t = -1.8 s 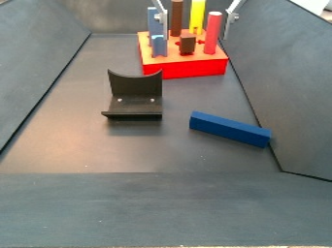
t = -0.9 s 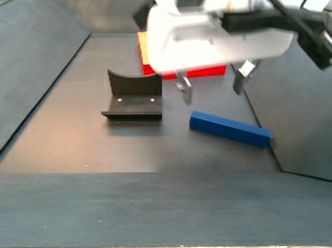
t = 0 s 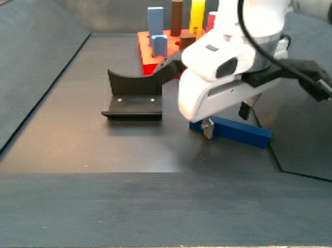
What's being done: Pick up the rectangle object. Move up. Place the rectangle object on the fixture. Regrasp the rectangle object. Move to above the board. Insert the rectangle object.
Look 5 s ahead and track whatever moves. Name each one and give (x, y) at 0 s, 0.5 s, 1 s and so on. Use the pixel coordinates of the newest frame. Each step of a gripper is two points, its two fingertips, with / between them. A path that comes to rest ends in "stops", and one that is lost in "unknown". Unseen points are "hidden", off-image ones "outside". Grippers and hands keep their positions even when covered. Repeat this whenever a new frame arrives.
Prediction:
dark blue rectangular block: (230, 129) (230, 129) (230, 132) (230, 134) (230, 129) (234, 113) (240, 94) (244, 70) (248, 42) (213, 28) (187, 19)
gripper: (210, 133)/(241, 118) (208, 136)/(238, 122) (213, 136)/(232, 128) (214, 134)/(228, 128) (215, 133)/(229, 127) (218, 118)/(233, 113) (222, 99)/(237, 94) (227, 77)/(244, 72) (227, 49)/(246, 47) (198, 33)/(219, 34) (177, 25)/(197, 27)

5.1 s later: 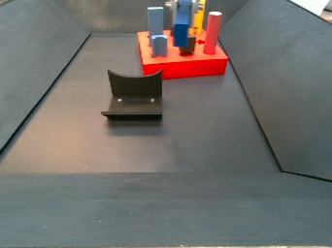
dark blue rectangular block: (183, 18) (163, 20) (146, 23) (133, 25) (134, 47) (135, 73) (134, 78) stops
gripper: (172, 24)/(193, 26) (154, 23)/(175, 25) (136, 23)/(156, 26) (122, 22)/(142, 23) (125, 40)/(144, 40) (126, 72)/(143, 71) (125, 76)/(142, 75) (112, 69)/(150, 67) (107, 40)/(149, 38) (103, 7)/(146, 4) outside

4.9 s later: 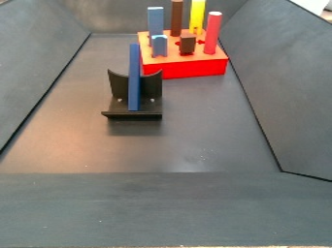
dark blue rectangular block: (134, 78) (134, 78) (134, 78) (134, 78) (134, 78) (134, 78) (134, 78) (134, 78) (132, 74) (121, 54) (110, 34)
gripper: outside outside outside outside outside outside (110, 6)/(154, 2) (115, 39)/(155, 35) (117, 62)/(154, 60) (123, 60)/(140, 58) (107, 27)/(127, 25)

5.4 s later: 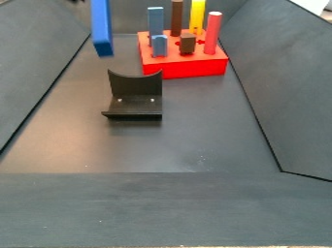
dark blue rectangular block: (101, 19) (104, 4) hidden hidden hidden hidden hidden (161, 2) (161, 2) stops

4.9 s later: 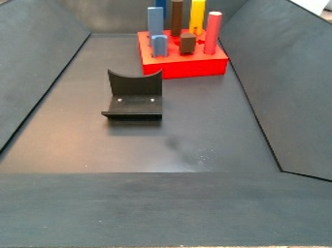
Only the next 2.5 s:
dark blue rectangular block: (160, 3) (154, 7) (149, 11) (151, 11) (151, 13) (151, 17)
gripper: outside outside outside outside outside (151, 10)/(153, 14)

